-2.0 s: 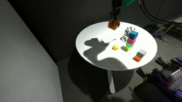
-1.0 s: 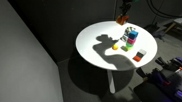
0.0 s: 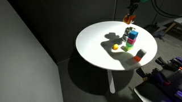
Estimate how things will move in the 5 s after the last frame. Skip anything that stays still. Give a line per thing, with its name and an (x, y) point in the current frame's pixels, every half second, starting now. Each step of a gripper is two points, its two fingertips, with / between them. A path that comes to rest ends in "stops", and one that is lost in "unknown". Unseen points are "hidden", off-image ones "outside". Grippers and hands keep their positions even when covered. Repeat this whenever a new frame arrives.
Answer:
orange picture cube: (129, 19) (131, 21) (132, 23) (132, 24) stops
gripper: (131, 16)/(129, 17) (133, 19)/(131, 19) (134, 21)/(132, 22) (133, 21)/(131, 21) (132, 22)/(130, 23) (132, 23)/(130, 24) (133, 21)/(128, 24) (134, 20)/(128, 22) (135, 17)/(129, 19) (134, 18)/(129, 21) (135, 22)/(130, 25)

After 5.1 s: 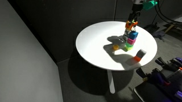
blue cube: (133, 35) (133, 35) (133, 35) (133, 35) (133, 35) (133, 35) (133, 35) (131, 34) (129, 33) (124, 34) (120, 36)
gripper: (135, 22)/(130, 25) (135, 25)/(130, 29) (135, 29)/(129, 32) (135, 30)/(128, 33) (135, 30)/(129, 33) (137, 32)/(130, 35) (137, 35)/(132, 38) (135, 35)/(132, 37) (132, 33)/(128, 35) (127, 34)/(124, 36) (123, 36)/(119, 38)

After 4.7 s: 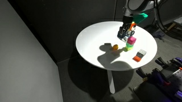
blue cube: (121, 35) (119, 38) (117, 40) (115, 43) (113, 45) (110, 48) (110, 50) (110, 51) stops
gripper: (125, 34)/(122, 37) (121, 38)/(118, 40) (120, 40)/(117, 43) (117, 42)/(114, 45) (115, 44)/(112, 47) (113, 47)/(110, 50) (112, 49)/(110, 52) (113, 49)/(110, 53) (113, 48)/(109, 53) (114, 46)/(109, 50) (113, 41)/(109, 45)

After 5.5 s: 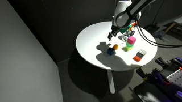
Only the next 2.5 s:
gripper: (115, 37)/(110, 40) (118, 35)/(113, 38) (122, 34)/(116, 38) (125, 33)/(118, 36) (126, 31)/(120, 34) (127, 30)/(120, 34)

